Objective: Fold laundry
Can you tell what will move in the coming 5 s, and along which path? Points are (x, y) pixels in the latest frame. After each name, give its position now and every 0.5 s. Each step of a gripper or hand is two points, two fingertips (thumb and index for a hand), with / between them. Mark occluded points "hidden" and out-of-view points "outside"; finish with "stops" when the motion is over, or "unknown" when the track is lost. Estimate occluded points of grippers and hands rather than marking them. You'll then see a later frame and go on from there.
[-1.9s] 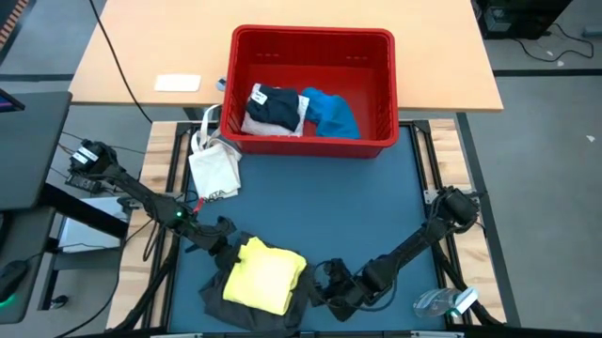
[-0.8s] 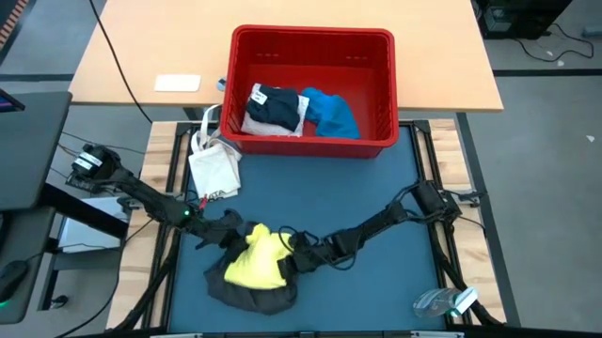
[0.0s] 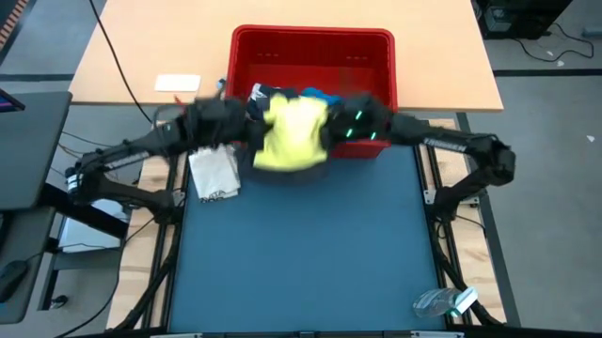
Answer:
folded yellow cloth: (293, 132) (297, 88) (307, 95) (313, 101) (313, 101) (312, 84) (310, 55) (309, 49) stops
folded dark grey garment: (287, 143) (290, 100) (301, 103) (303, 105) (303, 105) (302, 87) (299, 58) (295, 53) stops
red laundry basket: (310, 90) (310, 90) (310, 90) (310, 90) (310, 90) (309, 75) (306, 51) (305, 43) stops
hand on the left: outside (258, 326)/(243, 306) (245, 307)/(221, 284) outside outside outside outside outside outside outside outside
hand on the right: outside (345, 328)/(359, 308) (365, 317)/(387, 296) outside outside outside outside outside outside outside outside
robot's left gripper: (274, 129)/(275, 130) (281, 80)/(282, 81) (266, 74)/(276, 76) (269, 82)/(270, 92) (277, 170)/(276, 170) (284, 131)/(284, 131) (271, 82)/(271, 82) (290, 86)/(290, 86) (324, 150)/(324, 150) (289, 178)/(289, 178) (257, 175)/(257, 175)
robot's right gripper: (304, 141)/(305, 140) (311, 94)/(313, 94) (328, 89)/(337, 93) (334, 100)/(339, 94) (348, 176)/(348, 175) (351, 127)/(352, 127) (349, 105)/(350, 104) (345, 115)/(345, 115) (347, 163)/(347, 162) (347, 195)/(347, 195) (370, 186)/(370, 186)

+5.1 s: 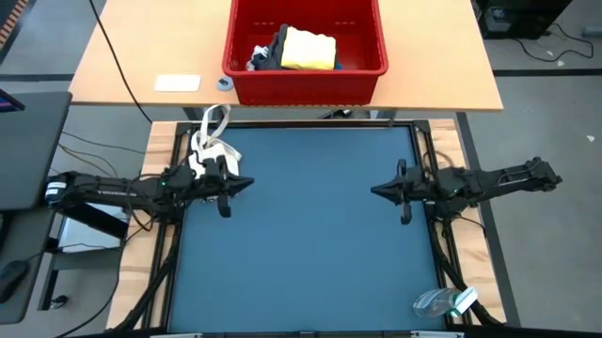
robot's left gripper: (255, 180)/(255, 180) (249, 185)/(249, 186) (235, 186)/(235, 187) stops
robot's right gripper: (371, 189)/(371, 189) (369, 197)/(369, 197) (380, 194)/(380, 194) (377, 198)/(377, 198) (377, 207)/(376, 206) stops

